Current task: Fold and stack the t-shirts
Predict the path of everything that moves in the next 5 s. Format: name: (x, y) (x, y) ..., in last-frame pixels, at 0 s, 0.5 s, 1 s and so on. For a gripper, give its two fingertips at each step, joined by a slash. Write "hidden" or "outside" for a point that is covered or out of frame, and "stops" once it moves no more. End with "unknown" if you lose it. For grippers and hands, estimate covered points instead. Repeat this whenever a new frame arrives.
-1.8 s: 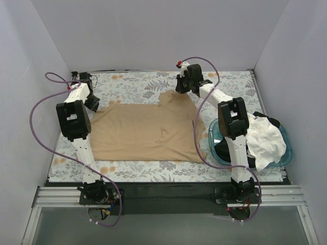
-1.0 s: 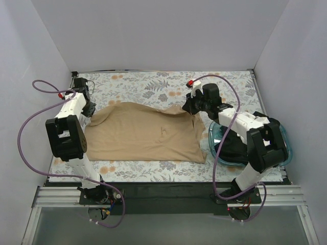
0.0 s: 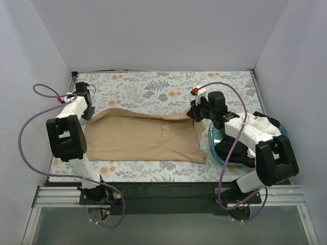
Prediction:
robot's left gripper: (88, 119)/(88, 119) (83, 122)/(84, 121) (83, 126)/(84, 125) (82, 138)/(86, 127) (84, 133)/(89, 116) (101, 141)/(108, 126) (100, 144)/(107, 128) (98, 144)/(104, 128) (98, 144)/(104, 128) (98, 145)/(104, 129) (102, 143)/(108, 128)
robot's right gripper: (188, 113)/(188, 113) (190, 117)/(190, 117) (192, 120)/(192, 120) (193, 136)/(195, 135) (190, 142)/(202, 136) (177, 132)/(189, 128) (170, 131)/(179, 127) (172, 131)/(173, 131) (166, 139)/(166, 139) (154, 146)/(167, 137) (170, 145)/(184, 140)

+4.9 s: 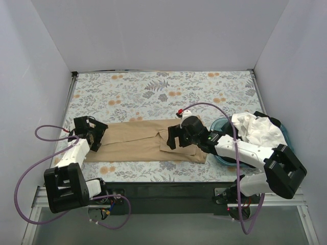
tan t-shirt: (145, 140) (147, 135) (148, 132) (152, 137) (159, 134) stops
robot's left gripper: (101, 143)/(107, 128) (106, 142)/(113, 127) (127, 151)/(137, 138) (150, 165)/(162, 155) (165, 160)/(179, 152) (163, 154)/(179, 148) (140, 172)/(157, 166) (140, 178)/(150, 175) (143, 181)/(144, 181) (140, 184)/(141, 183) (141, 184)/(142, 184)
robot's right gripper: (167, 143)/(181, 138) (176, 143)/(190, 142) (171, 113)/(184, 112) (158, 98)/(169, 96) (157, 92)/(168, 90) (163, 86)/(174, 82) (174, 110)/(187, 105) (177, 131)/(188, 126) (176, 146)/(188, 141) (180, 178)/(190, 167) (179, 190)/(186, 181)

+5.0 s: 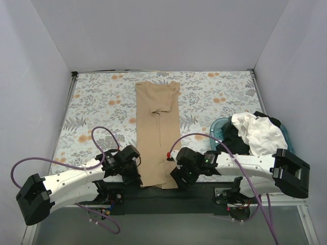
tan t-shirt: (159, 135) (159, 135) (158, 136) (157, 130) (157, 124) (157, 119) stops
robot's left gripper: (141, 184)/(142, 184) (140, 185)/(141, 184) (139, 188)/(140, 187) (144, 167)/(145, 166) (146, 142)/(147, 142) (140, 126)/(141, 125) (140, 122)/(141, 122) (140, 123)/(141, 122) (131, 122)/(144, 112) (130, 139)/(143, 128) (133, 152)/(141, 145)
robot's right gripper: (179, 190)/(186, 181) (185, 185)/(185, 185) (186, 186)/(186, 186) (174, 164)/(174, 164) (174, 137)/(174, 137) (173, 124)/(173, 124) (176, 119)/(176, 119) (176, 117)/(177, 116) (174, 119)/(189, 113) (172, 131)/(186, 126) (174, 144)/(184, 141)

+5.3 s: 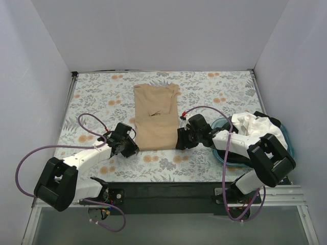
tan t-shirt: (157, 117) (157, 117) (157, 119) (161, 134) (162, 141) (162, 135) (162, 128) (162, 122) (162, 119) stops
robot's left gripper: (135, 152)/(138, 149) (137, 150)/(139, 149) (138, 150)/(139, 149) (143, 170)/(144, 170) (141, 181)/(142, 180) (147, 155)/(148, 154) (148, 125)/(149, 125) (143, 109)/(143, 109) (139, 104)/(140, 104) (139, 107)/(140, 106) (132, 109)/(144, 98)
robot's right gripper: (176, 147)/(182, 145) (177, 148)/(181, 147) (179, 148)/(179, 148) (184, 167)/(184, 167) (188, 178)/(188, 178) (184, 146)/(184, 146) (185, 123)/(185, 123) (186, 107)/(186, 107) (184, 99)/(184, 99) (181, 100)/(181, 100) (176, 97)/(189, 94)

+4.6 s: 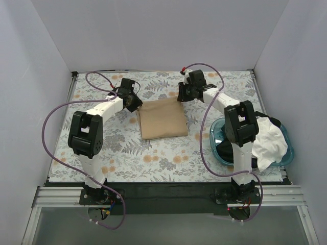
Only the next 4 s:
tan t-shirt: (162, 118) (162, 118) (162, 118) (162, 118) (149, 113) (114, 99) (102, 94) (96, 92) (96, 92)
robot's left gripper: (137, 108)/(141, 105) (132, 111)/(144, 100) (134, 128)/(147, 118) (141, 121)/(143, 120) (130, 110)/(131, 110) (97, 95)/(98, 95) (80, 91)/(81, 91) (68, 89)/(81, 85) (85, 69)/(100, 61)
robot's right gripper: (178, 99)/(182, 99) (179, 100)/(192, 97) (186, 128)/(199, 125) (187, 131)/(200, 128) (188, 139)/(200, 135) (188, 140)/(200, 136) (191, 140)/(203, 136) stops

